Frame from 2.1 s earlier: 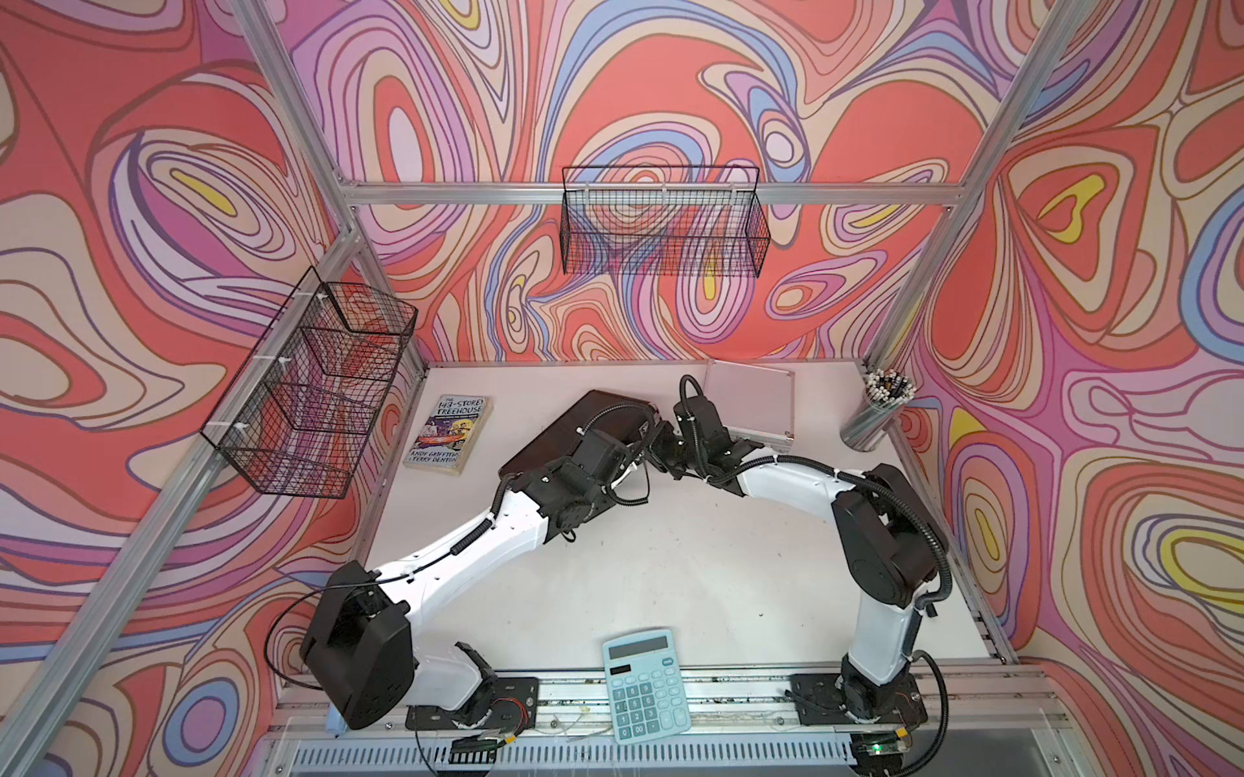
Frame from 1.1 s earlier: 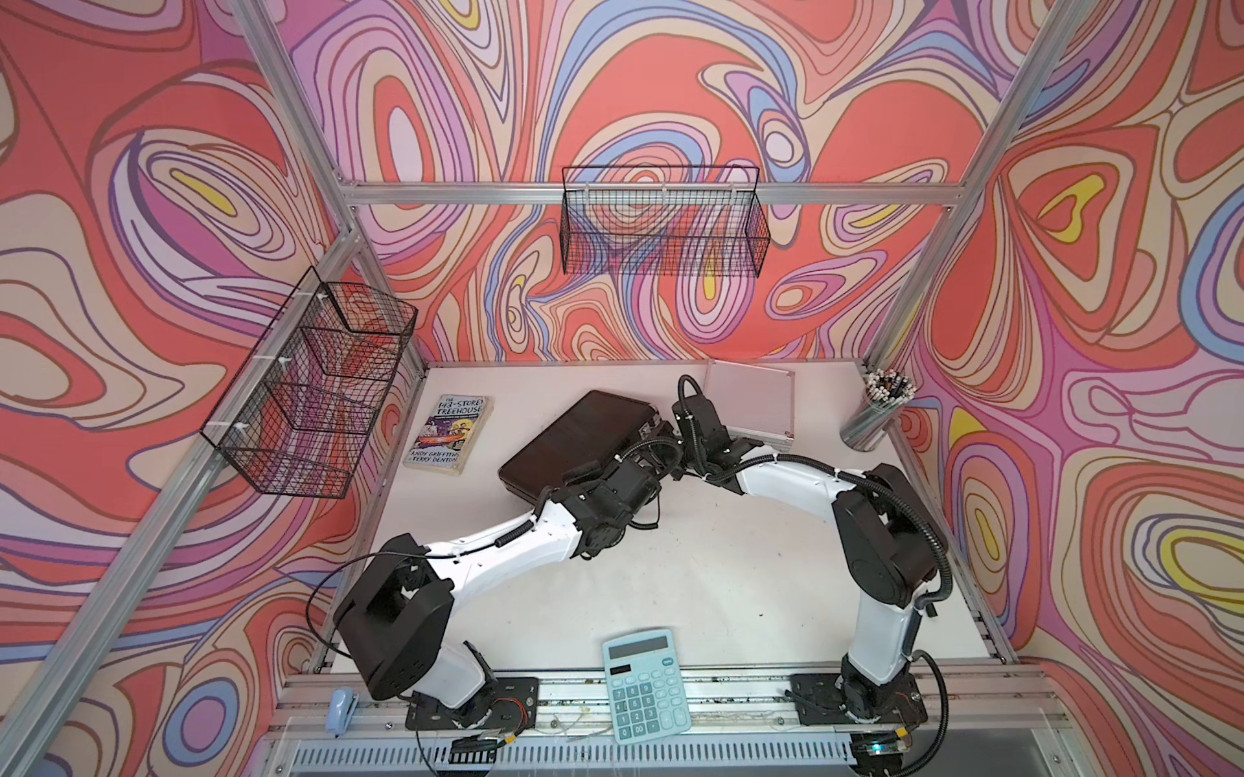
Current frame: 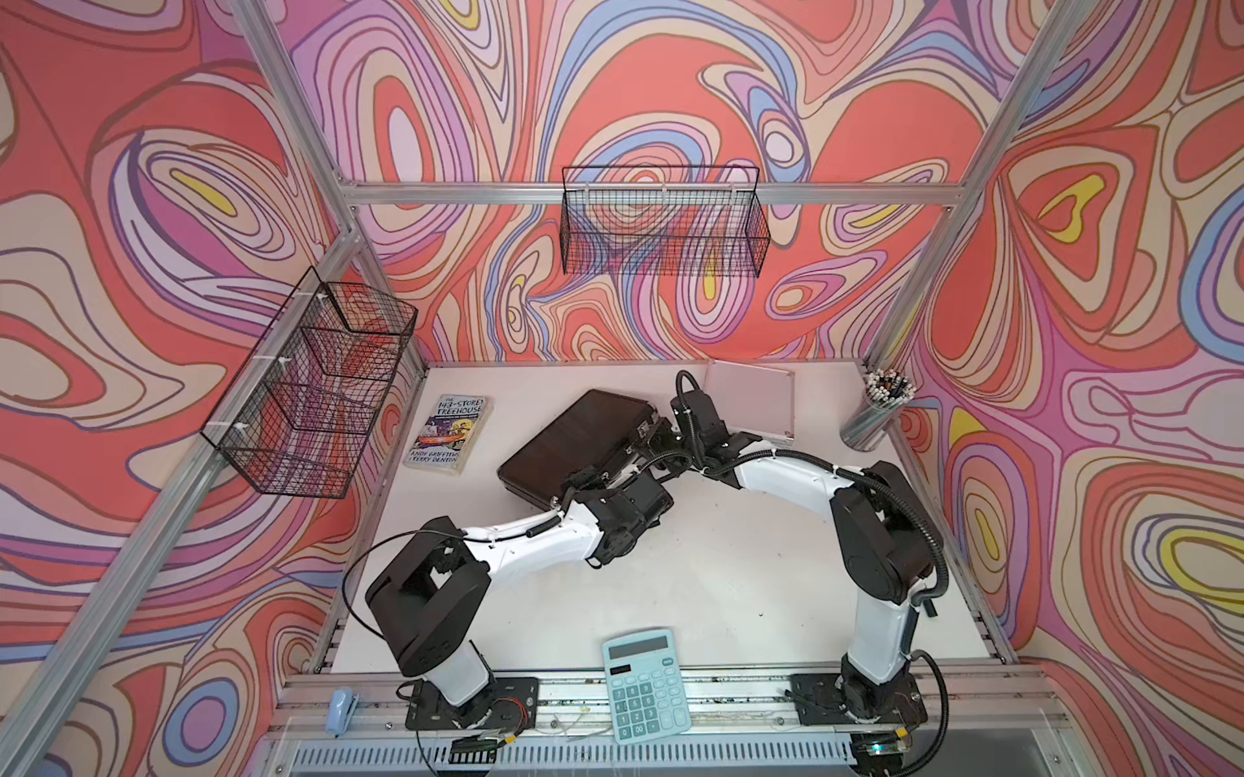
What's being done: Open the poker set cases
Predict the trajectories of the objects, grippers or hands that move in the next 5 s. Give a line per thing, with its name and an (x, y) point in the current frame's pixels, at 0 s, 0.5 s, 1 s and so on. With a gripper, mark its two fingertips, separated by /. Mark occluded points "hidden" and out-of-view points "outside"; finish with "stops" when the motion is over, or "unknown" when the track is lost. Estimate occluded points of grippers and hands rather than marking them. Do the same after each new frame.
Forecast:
robot's left gripper: (571, 475)/(591, 505) (579, 467)/(599, 494) (581, 468)/(599, 493) (587, 461)/(602, 488) (593, 429)/(614, 455) (524, 468)/(565, 478) (498, 501)/(543, 487) (513, 527)/(554, 507) (525, 515)/(565, 497) (526, 520)/(566, 503) (520, 510)/(559, 492)
robot's right gripper: (634, 444)/(636, 446) (635, 444)/(636, 446) (635, 444)/(636, 445) (635, 445)/(637, 446) (643, 468)/(645, 469) (643, 463)/(659, 474) (662, 387)/(692, 394) (642, 411)/(666, 413) (634, 424)/(654, 426) (641, 432)/(659, 431) (639, 454)/(655, 454)

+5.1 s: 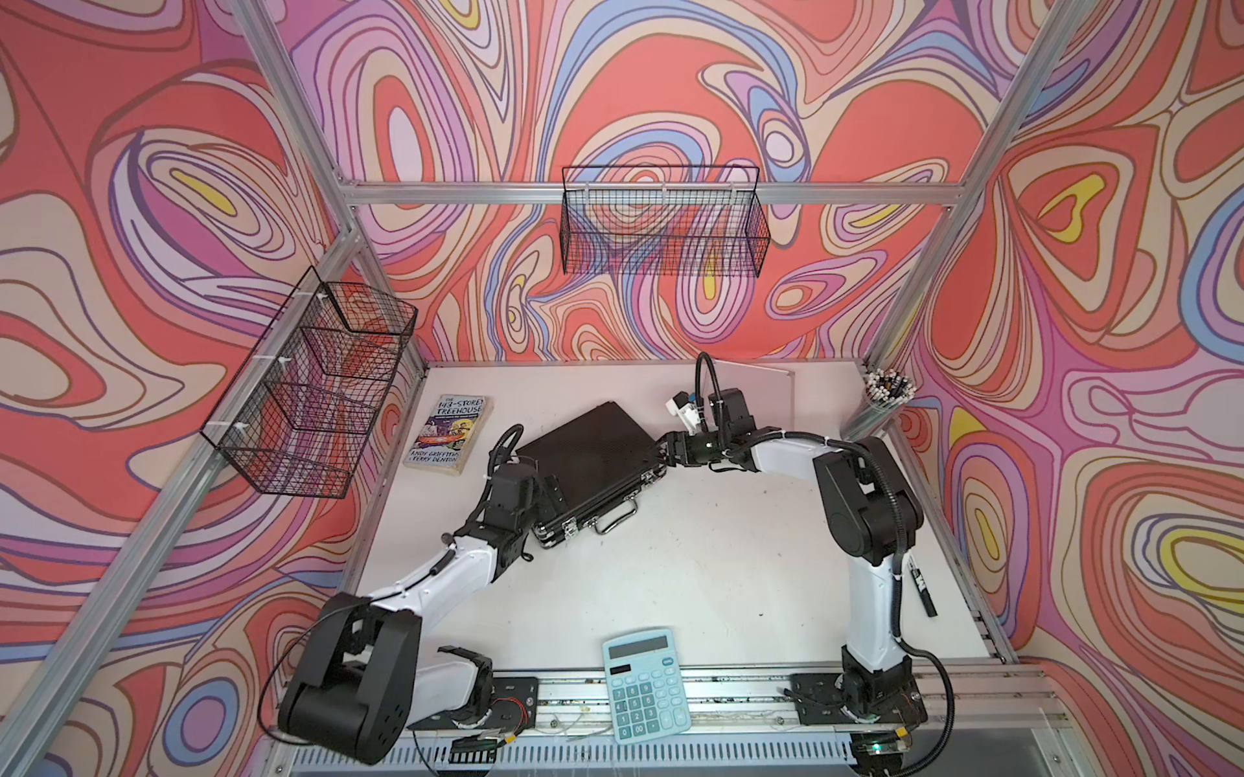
black poker case: (591, 468) (613, 452) (619, 448) stops
robot's left gripper: (521, 501)/(559, 484) (545, 455)/(581, 444) (539, 420)/(580, 414) (527, 478)/(568, 469) (536, 482)/(576, 474) (541, 481)/(583, 479) (541, 435)/(585, 460) (563, 402)/(588, 442) (575, 365)/(598, 406) (576, 395)/(596, 440) (575, 398)/(587, 440)
robot's right gripper: (642, 455)/(658, 456) (662, 446)/(683, 455) (676, 418)/(703, 431) (680, 441)/(706, 456) (677, 441)/(696, 458) (679, 440)/(692, 460) (673, 391)/(683, 409) (666, 378)/(674, 395) (666, 390)/(675, 406) stops

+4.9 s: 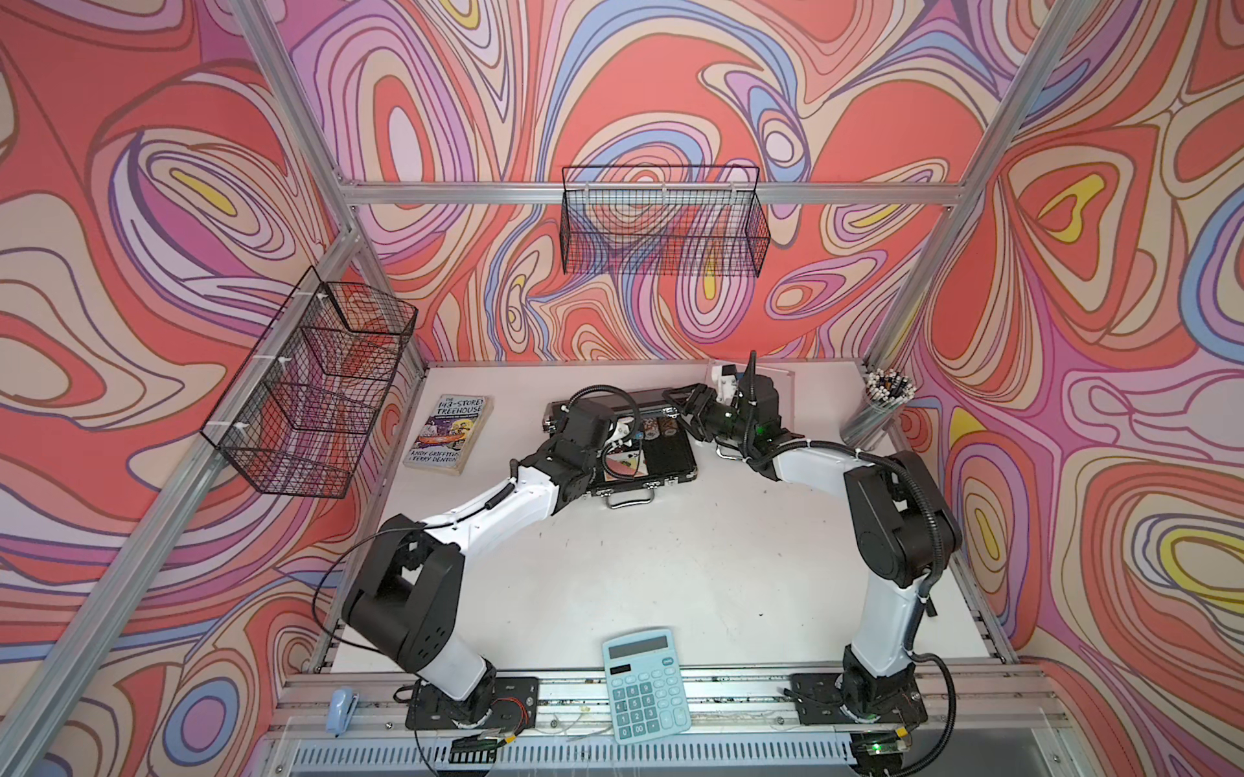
black poker case: (622, 443) (622, 443) (622, 443) (619, 434) (616, 418) (614, 406) (614, 406) (614, 406) (614, 406) (614, 404) (610, 396)
robot's left gripper: (575, 403)/(587, 446) (566, 388)/(580, 429) (551, 364)/(573, 404) (532, 351)/(570, 382) (501, 425)/(549, 429) (513, 425)/(557, 424) (511, 429)/(553, 425) (508, 451)/(541, 442) (525, 476)/(546, 468) (546, 476)/(557, 472) (546, 456)/(548, 455)
robot's right gripper: (664, 393)/(672, 409) (663, 392)/(671, 408) (662, 392)/(669, 407) (660, 379)/(667, 397) (645, 330)/(656, 350) (645, 311)/(657, 332) (672, 338)/(691, 353) (683, 407)/(696, 410) (687, 444)/(695, 446) (687, 456)/(692, 457) (678, 458)/(680, 459)

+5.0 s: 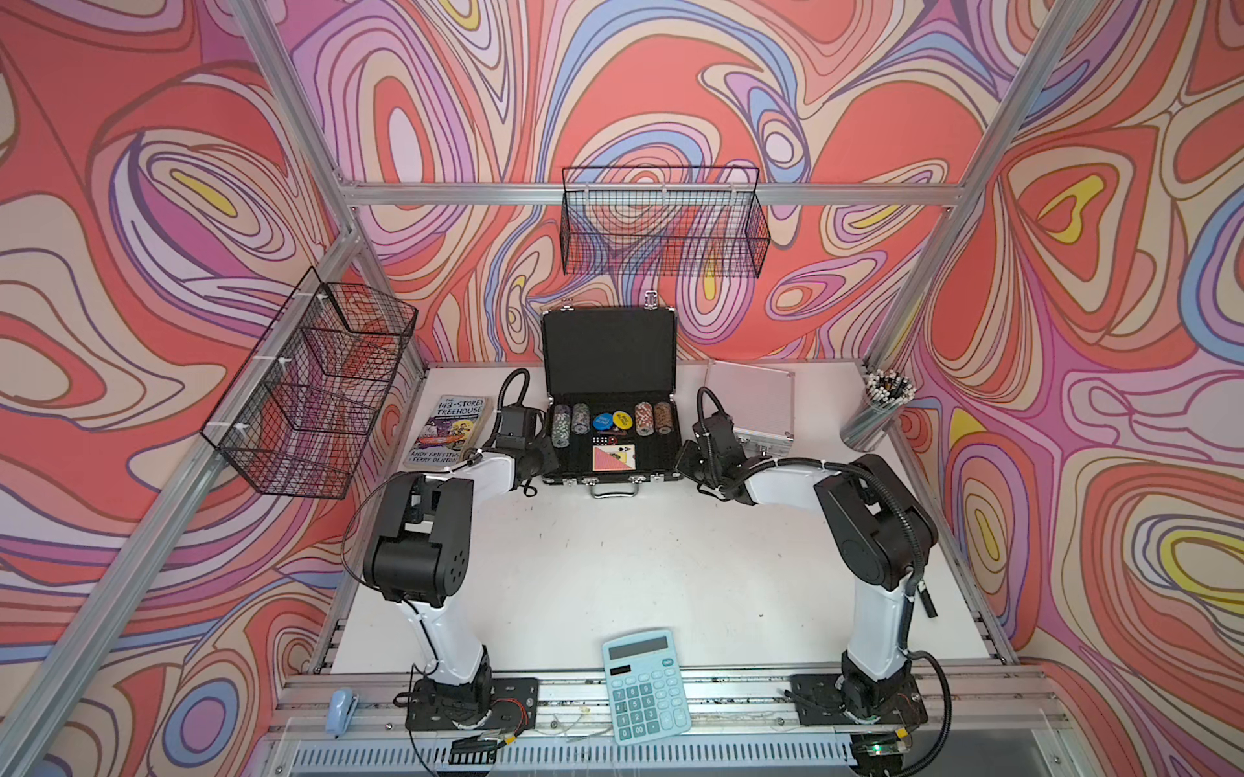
silver poker case: (746, 410) (746, 410) (746, 410) (746, 410) (746, 410) (745, 412) (742, 423) (741, 439) stops
robot's left gripper: (546, 456)/(548, 455) (545, 444)/(546, 444) (536, 448)/(557, 441) (529, 419)/(555, 414) (542, 421)/(569, 420) (544, 424)/(571, 423) (549, 426)/(576, 426) (581, 427)/(607, 431) (627, 431)/(652, 443) (667, 443)/(689, 457) (709, 452)/(728, 470)
robot's right gripper: (678, 458)/(680, 459) (674, 449)/(676, 451) (672, 442)/(693, 454) (694, 418)/(722, 416) (702, 464)/(728, 453) (698, 463)/(720, 453) (691, 478)/(710, 469) (706, 502)/(728, 496) (771, 476)/(797, 484) (755, 490)/(774, 499) (758, 490)/(764, 494)

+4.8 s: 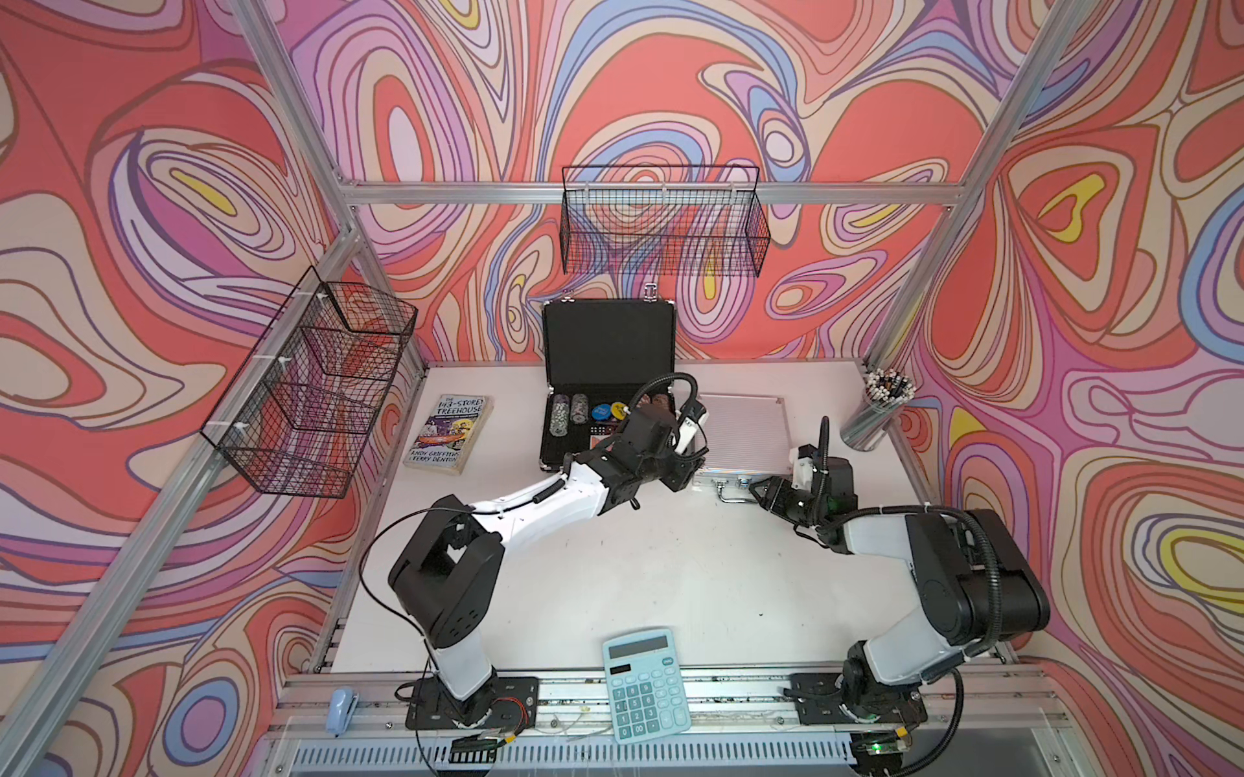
robot's left gripper: (684, 444)/(705, 460) (732, 460)/(748, 481) (739, 476)/(748, 498) (733, 489)/(738, 510) (736, 494)/(738, 501) (743, 499)/(743, 501) (758, 486)/(758, 488) (767, 478)/(768, 480) (769, 480)/(771, 482) (773, 466)/(775, 467) (775, 468)/(777, 469)
robot's right gripper: (751, 487)/(765, 495) (761, 491)/(764, 493) (763, 491)/(764, 492) (762, 491)/(764, 492) (763, 490)/(765, 491) (789, 465)/(798, 472) (800, 474)/(809, 483) (796, 487)/(802, 500) (793, 481)/(797, 492) (790, 489)/(793, 496) (777, 476)/(779, 482)

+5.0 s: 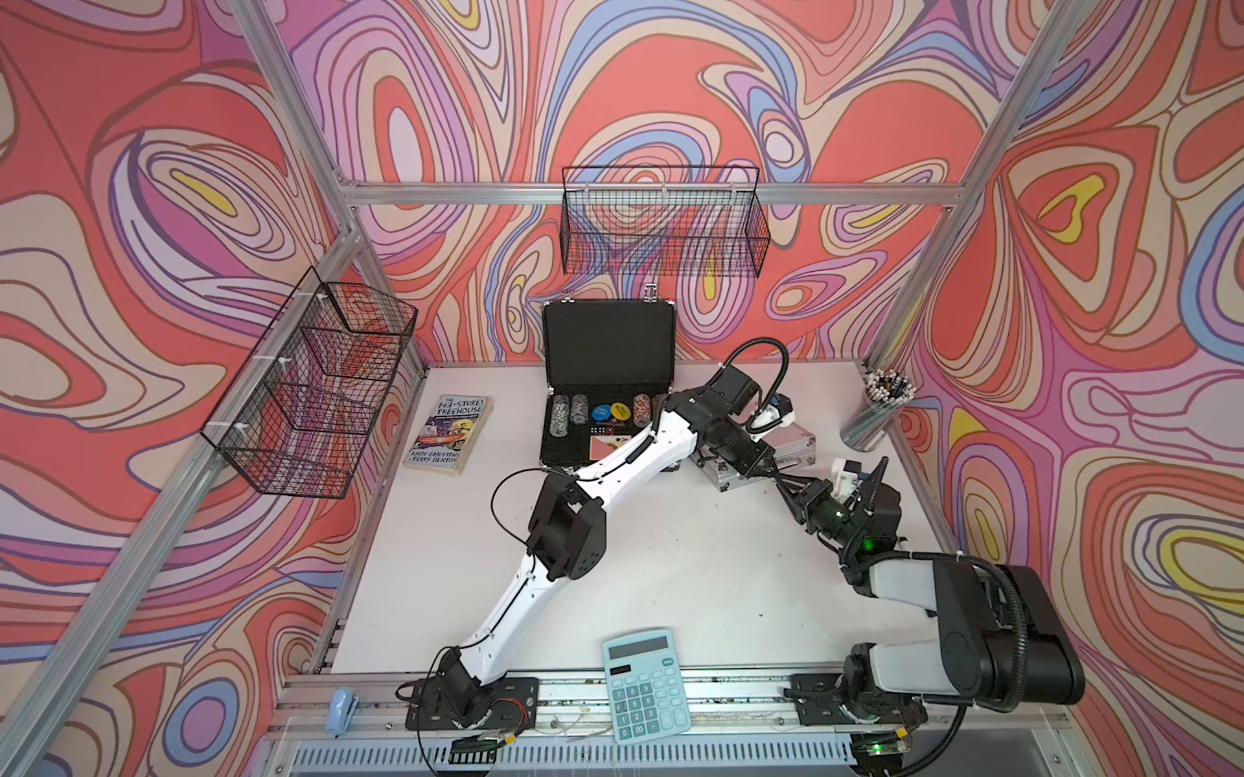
robot's left gripper: (775, 468)/(777, 469) (774, 467)/(776, 468) (773, 465)/(775, 466) (772, 465)/(774, 466) (773, 464)/(774, 465) (771, 468)/(773, 469) (770, 470)/(772, 471) (770, 469)/(772, 471) (770, 470)/(771, 471) (763, 488)/(764, 489) (763, 489)/(764, 491)
robot's right gripper: (777, 476)/(779, 482) (772, 467)/(774, 476) (767, 467)/(767, 475) (767, 468)/(768, 473) (771, 467)/(772, 472) (780, 471)/(782, 476) (775, 497)/(777, 502) (773, 473)/(775, 478) (774, 473)/(776, 478) (798, 483)/(804, 499) (795, 473)/(798, 492)

